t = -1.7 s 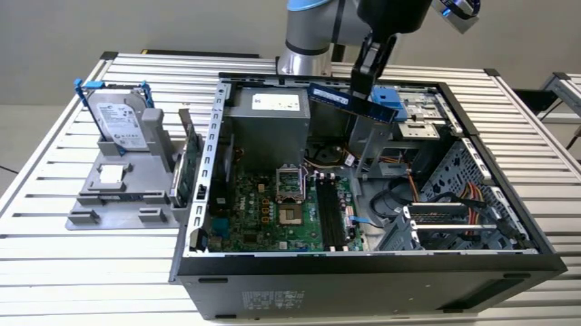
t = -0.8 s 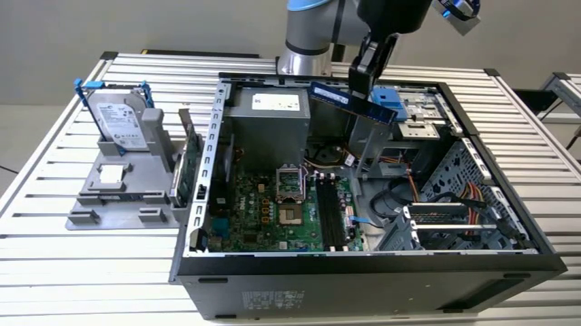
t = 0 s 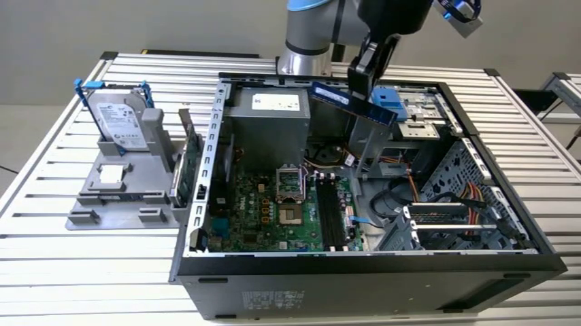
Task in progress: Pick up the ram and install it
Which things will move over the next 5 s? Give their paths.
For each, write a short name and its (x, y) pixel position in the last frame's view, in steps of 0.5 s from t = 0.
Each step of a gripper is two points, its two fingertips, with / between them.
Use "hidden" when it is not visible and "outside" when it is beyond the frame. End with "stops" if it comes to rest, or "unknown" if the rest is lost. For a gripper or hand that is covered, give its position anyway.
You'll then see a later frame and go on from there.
blue RAM stick: (353, 103) (354, 104) (354, 106) (355, 107) (356, 109) (357, 110) (357, 112) (358, 113) stops
gripper: (357, 107)/(357, 107) (358, 108)/(358, 108) (359, 110)/(359, 110) (359, 111)/(359, 111) (360, 112)/(360, 112) (361, 114)/(361, 114) (361, 115)/(361, 115) (362, 117)/(362, 117) stops

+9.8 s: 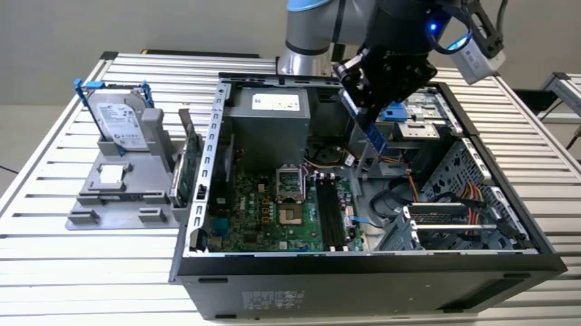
blue RAM stick: (363, 120) (364, 121) (364, 121) (365, 121) (365, 122) (366, 122) (370, 123) (373, 124) (375, 125) stops
gripper: (365, 123)/(365, 123) (365, 123)/(365, 123) (365, 123)/(365, 123) (366, 123)/(366, 123) (367, 123)/(367, 123) (368, 124)/(368, 124) (372, 124)/(372, 124) (376, 125)/(376, 125) (378, 128)/(378, 128) stops

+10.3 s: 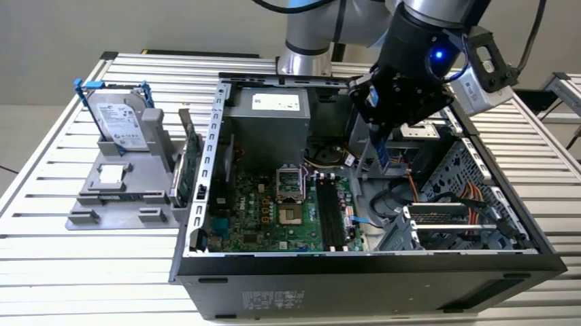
blue RAM stick: (376, 137) (375, 141) (374, 145) (373, 149) (371, 153) (370, 156) (369, 159) (368, 162) (366, 165) (365, 167) (363, 170)
gripper: (377, 140)/(377, 140) (376, 144)/(376, 144) (375, 147)/(375, 147) (374, 149)/(374, 149) (373, 153)/(373, 153) (371, 156)/(371, 156) (370, 158)/(370, 158) (369, 161)/(369, 161) (368, 164)/(368, 164) (366, 166)/(366, 166) (365, 169)/(365, 169)

